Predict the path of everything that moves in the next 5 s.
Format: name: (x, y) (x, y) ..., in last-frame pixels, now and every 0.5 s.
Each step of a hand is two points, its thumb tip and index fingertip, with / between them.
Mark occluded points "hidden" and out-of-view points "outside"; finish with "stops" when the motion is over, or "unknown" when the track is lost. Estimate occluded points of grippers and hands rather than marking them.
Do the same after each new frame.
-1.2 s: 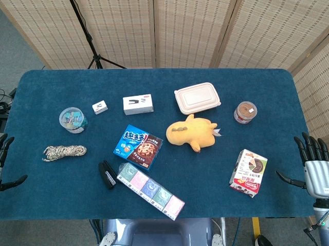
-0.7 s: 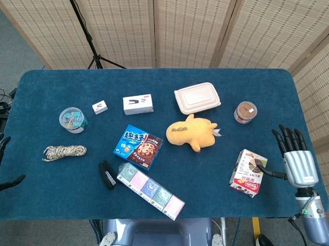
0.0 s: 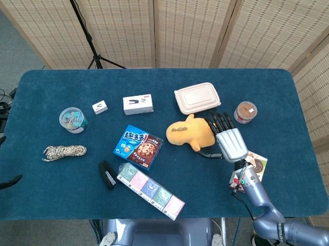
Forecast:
yellow plush toy: (192, 133) (192, 133) (192, 133) (192, 133) (193, 133) (198, 132) (199, 135) (202, 134) (207, 133) (202, 133) (192, 134)
right robot hand: (196, 151)/(205, 118) (181, 146)/(189, 115) (168, 142)/(177, 115) (158, 141)/(168, 112) (164, 143)/(172, 112) (174, 137)/(187, 109) (176, 144)/(188, 116) (183, 143)/(195, 116) (194, 141)/(204, 114) (192, 141)/(201, 113) (180, 143)/(188, 114)

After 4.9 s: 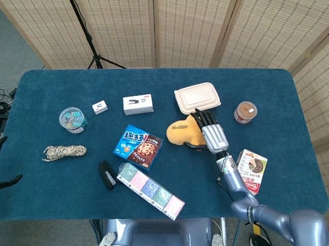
yellow plush toy: (192, 133) (192, 135) (196, 133) (196, 134) (192, 134) (194, 134) (193, 134) (193, 134) (195, 134) (205, 132) (194, 134)
right robot hand: (184, 142)/(192, 114) (167, 143)/(173, 113) (180, 146)/(189, 116) (197, 145)/(210, 120) (189, 149)/(199, 120) (177, 150)/(185, 119) (193, 147)/(205, 118) (193, 146)/(205, 118) (179, 146)/(190, 117) (200, 145)/(214, 119) (206, 147)/(220, 120)

